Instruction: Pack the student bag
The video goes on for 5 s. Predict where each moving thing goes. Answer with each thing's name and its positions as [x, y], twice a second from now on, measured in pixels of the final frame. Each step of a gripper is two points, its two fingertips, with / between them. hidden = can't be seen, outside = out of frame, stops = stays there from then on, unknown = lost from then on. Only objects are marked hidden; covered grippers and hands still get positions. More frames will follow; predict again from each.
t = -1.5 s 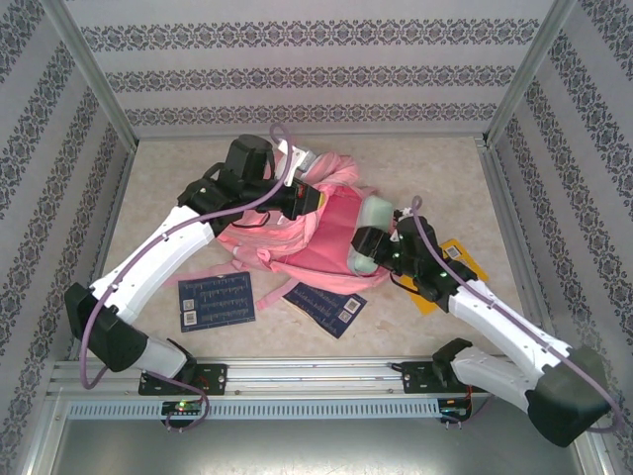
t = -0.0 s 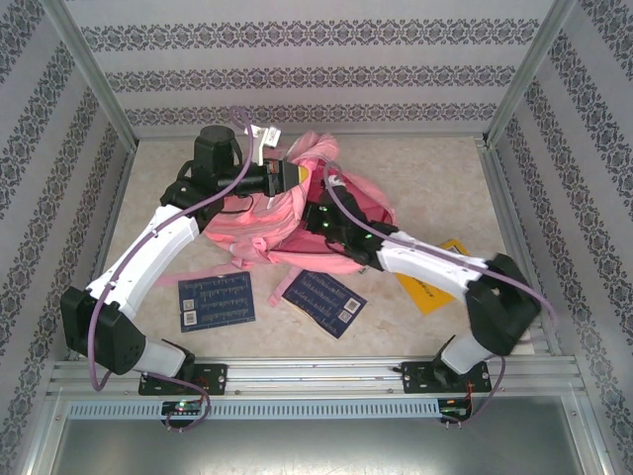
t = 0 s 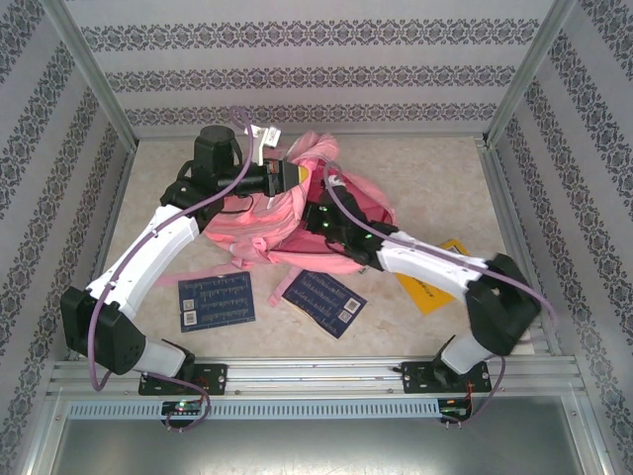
pink backpack: [295, 209] [274, 198] [253, 188] [245, 185] [240, 184] [239, 184] [239, 185] [267, 196] [302, 210] [308, 217] [307, 211]
small teal wallet: hidden hidden [313, 251] [315, 252] [317, 253] [327, 248] [350, 231] [355, 227] [357, 227] [328, 229] hidden
robot's left gripper: [305, 172]/[305, 172] [295, 167]/[295, 167] [269, 159]/[269, 159] [254, 155]/[254, 155] [253, 154]/[253, 154] [254, 155]/[254, 154] [259, 157]/[259, 156] [297, 164]/[298, 164] [317, 170]/[318, 170] [321, 178]/[321, 178] [315, 170]/[315, 170]
robot's right gripper: [286, 207]/[315, 215] [362, 222]/[399, 225] [337, 252]/[368, 247] [304, 251]/[330, 232] [302, 259]/[325, 238] [305, 258]/[321, 243] [330, 220]/[349, 214] [345, 217]/[363, 220] [352, 207]/[367, 217] [320, 207]/[334, 223] [286, 193]/[301, 218]

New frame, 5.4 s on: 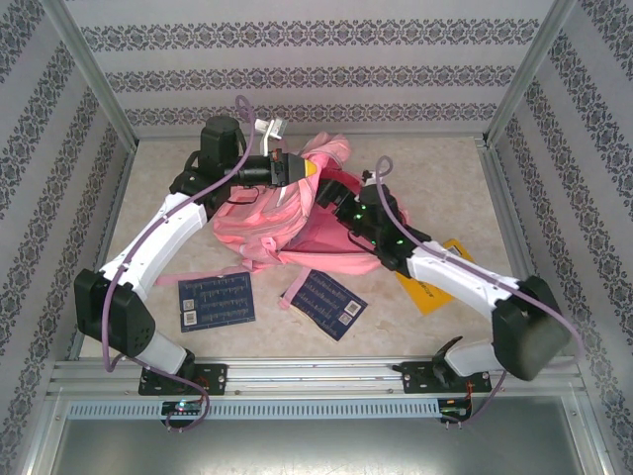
pink backpack: [307, 211] [277, 195] [258, 191] [251, 194] stops
white notepad with blue edge: hidden [370, 246] [370, 246] [366, 245] [359, 243] [356, 242] [356, 240] [360, 233] [359, 231] [357, 209] [364, 180]
robot's left gripper: [313, 168]/[314, 168] [290, 159]/[290, 159] [283, 178]/[293, 173] [319, 210]/[333, 206] [322, 242]/[337, 237] [325, 248]/[339, 244] [329, 247]/[340, 242] [338, 241]/[345, 235] [349, 234]/[353, 230] [347, 214]/[349, 212] [350, 190]/[351, 188]
robot's right gripper: [316, 186]/[336, 203] [359, 209]/[386, 216] [376, 235]/[402, 243] [373, 237]/[392, 244] [369, 244]/[386, 251] [369, 246]/[380, 250] [371, 245]/[380, 249] [380, 238]/[388, 243] [372, 239]/[378, 244] [370, 225]/[391, 240] [379, 203]/[388, 220]

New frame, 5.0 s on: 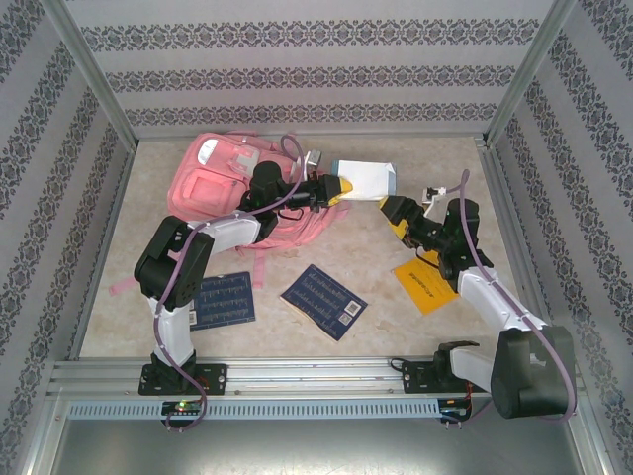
pink backpack: [251, 193] [251, 193] [251, 193] [251, 193] [251, 193] [251, 193] [251, 193] [251, 193] [256, 194] [274, 195] [293, 194]
white notepad with blue edge: [364, 180] [366, 184] [368, 186] [373, 190] [377, 203] [376, 212] [374, 213] [373, 215] [372, 218] [371, 217] [355, 210]
robot's left gripper: [350, 190]/[351, 188] [351, 191]/[351, 189] [353, 195]/[353, 193] [354, 195]/[354, 193] [324, 180]/[331, 179] [286, 187]/[296, 186] [288, 198]/[297, 198] [277, 192]/[291, 192] [294, 199]/[296, 198] [293, 175]/[293, 175] [306, 159]/[306, 159]
robot's right gripper: [379, 203]/[388, 220] [391, 194]/[399, 204] [385, 178]/[392, 191] [387, 182]/[387, 182] [402, 199]/[404, 201] [393, 206]/[395, 208] [392, 207]/[394, 209] [391, 208]/[393, 210] [388, 211]/[390, 213] [391, 213]/[394, 215] [371, 202]/[373, 205]

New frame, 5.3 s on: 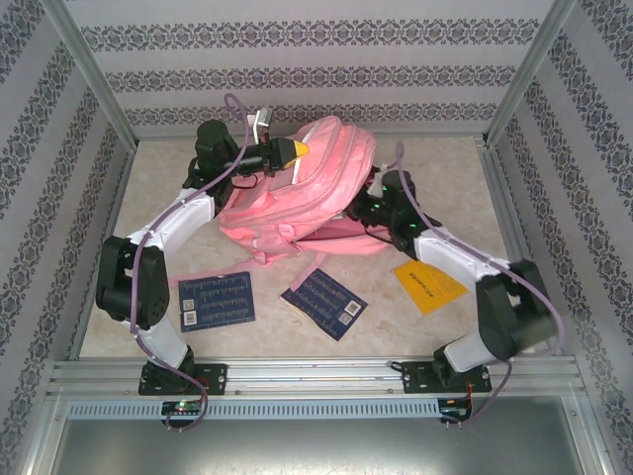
pink backpack: [302, 193] [309, 189] [297, 188] [287, 195] stops
navy blue book: [323, 302] [323, 302] [323, 302] [323, 302] [323, 302] [329, 296] [336, 296] [342, 297] [342, 296] [340, 295] [340, 289]
robot's left gripper: [306, 149]/[306, 149] [301, 144]/[301, 143] [292, 148]/[292, 148] [299, 175]/[303, 168] [279, 171]/[293, 165] [290, 206]/[304, 203] [299, 286]/[315, 284] [312, 298]/[325, 297] [316, 299]/[323, 298] stops
robot's right gripper: [332, 195]/[334, 198] [284, 185]/[294, 197] [319, 181]/[334, 195] [336, 234]/[355, 237] [316, 273]/[317, 273] [321, 274]/[322, 274] [358, 280]/[370, 281] [358, 288]/[371, 291] [353, 290]/[366, 293] [344, 289]/[354, 293] [342, 296]/[346, 297]

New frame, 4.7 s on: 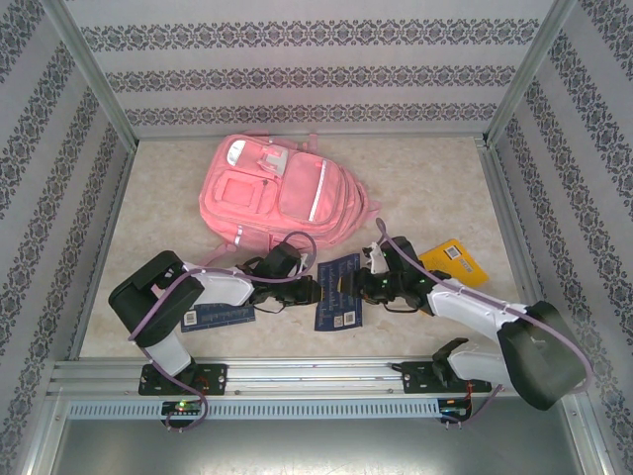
pink backpack: [284, 194] [284, 194] [284, 194] [284, 194] [284, 194] [284, 194] [284, 194] [284, 194] [285, 196] [287, 198] [295, 208]
navy blue book: [338, 293] [341, 287] [335, 269] [334, 268] [326, 250] [320, 233] [329, 227] [377, 240] [397, 246] [394, 245] [408, 236]
robot's left gripper: [319, 300]/[322, 299] [314, 297]/[328, 295] [306, 269]/[321, 270] [319, 268]/[319, 268] [309, 248]/[309, 248] [306, 234]/[306, 234] [308, 236]/[309, 234] [312, 213]/[328, 213] [306, 191]/[324, 192] [327, 194]/[327, 194] [326, 194]/[326, 194]
robot's right gripper: [338, 289]/[346, 292] [342, 288]/[344, 289] [336, 271]/[337, 271] [335, 270]/[335, 270] [347, 260]/[351, 261] [342, 250]/[349, 252] [337, 240]/[337, 240] [399, 248]/[400, 250] [395, 261]/[397, 262] [390, 260]/[392, 262] [412, 245]/[415, 246]

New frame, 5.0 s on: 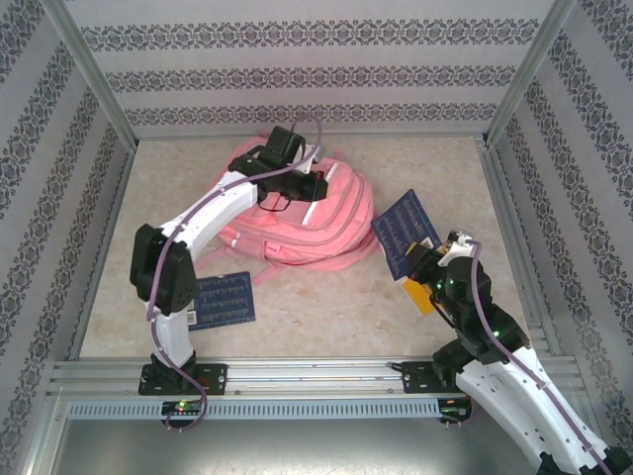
pink backpack: [295, 208] [305, 221] [311, 224] [314, 224] [316, 224] [320, 217] [313, 208] [302, 203] [296, 199] stops
navy blue book: [408, 236] [382, 247] [359, 243] [337, 226] hidden hidden hidden hidden hidden hidden hidden
yellow book: [440, 276] [440, 276] [440, 276] [440, 276] [440, 276] [440, 276] [440, 276] [440, 276] [438, 276] [427, 276] [390, 281]
robot's left gripper: [326, 193]/[326, 193] [325, 191]/[325, 191] [316, 176]/[316, 176] [319, 170]/[319, 170] [319, 170]/[319, 170] [320, 160]/[320, 160] [317, 158]/[317, 158] [318, 169]/[327, 166] [343, 204]/[358, 207] [353, 237]/[368, 240] [355, 244]/[370, 246]
robot's right gripper: [413, 245]/[415, 246] [397, 248]/[399, 250] [370, 252]/[371, 254] [348, 230]/[349, 231] [329, 224]/[331, 226] [293, 199]/[302, 209] [329, 215]/[342, 223] [385, 239]/[397, 244] [441, 252]/[459, 269] [422, 262]/[439, 275] [381, 284]/[400, 290]

